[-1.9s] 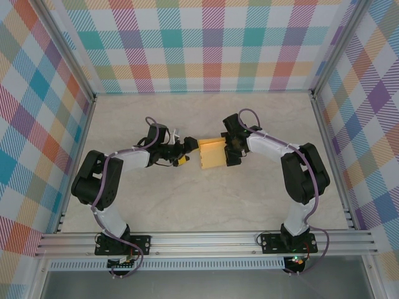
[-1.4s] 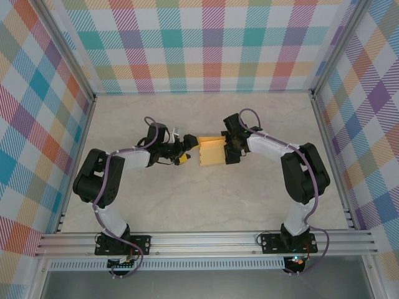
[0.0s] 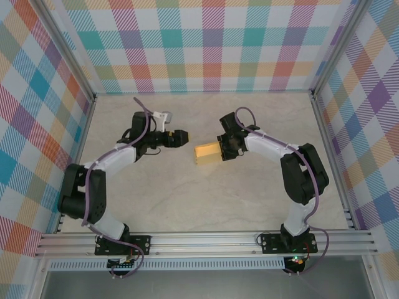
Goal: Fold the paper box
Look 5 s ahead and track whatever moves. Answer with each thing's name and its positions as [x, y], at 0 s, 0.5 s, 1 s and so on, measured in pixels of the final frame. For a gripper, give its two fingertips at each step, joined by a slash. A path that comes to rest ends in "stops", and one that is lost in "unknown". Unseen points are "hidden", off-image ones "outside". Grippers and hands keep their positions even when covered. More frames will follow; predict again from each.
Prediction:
robot's left gripper: [176, 135]/[189, 136] [186, 145]/[200, 147] [183, 144]/[198, 147] [182, 142]/[197, 146] [184, 141]/[200, 146] [183, 141]/[200, 145] [183, 141]/[200, 146] [182, 142]/[199, 146] [177, 151]/[193, 156] [174, 155]/[191, 161] [184, 144]/[199, 149]
robot's right gripper: [220, 145]/[222, 156] [218, 145]/[221, 156] [217, 143]/[221, 155] [216, 141]/[220, 157] [235, 144]/[241, 163] [231, 142]/[240, 153] [229, 147]/[238, 154] [229, 147]/[237, 152] stops

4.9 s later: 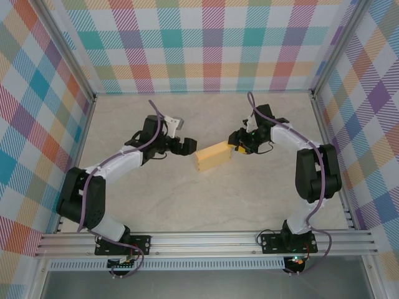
yellow paper box: [213, 156] [215, 155] [218, 155] [219, 155] [216, 156] [205, 156] stops
robot's left gripper: [181, 140]/[197, 144] [184, 149]/[199, 155] [187, 147]/[203, 155] [188, 145]/[205, 154] [187, 145]/[204, 154] [155, 124]/[177, 128] [113, 143]/[135, 136] [121, 150]/[143, 147] [129, 152]/[150, 151] stops
robot's right gripper: [229, 145]/[236, 149] [229, 145]/[236, 150] [233, 143]/[242, 147] [216, 144]/[229, 160] [213, 149]/[219, 160] [203, 146]/[209, 158] [218, 148]/[231, 162] [247, 129]/[269, 128] [262, 149]/[283, 147] [260, 146]/[281, 145] [263, 143]/[283, 143]

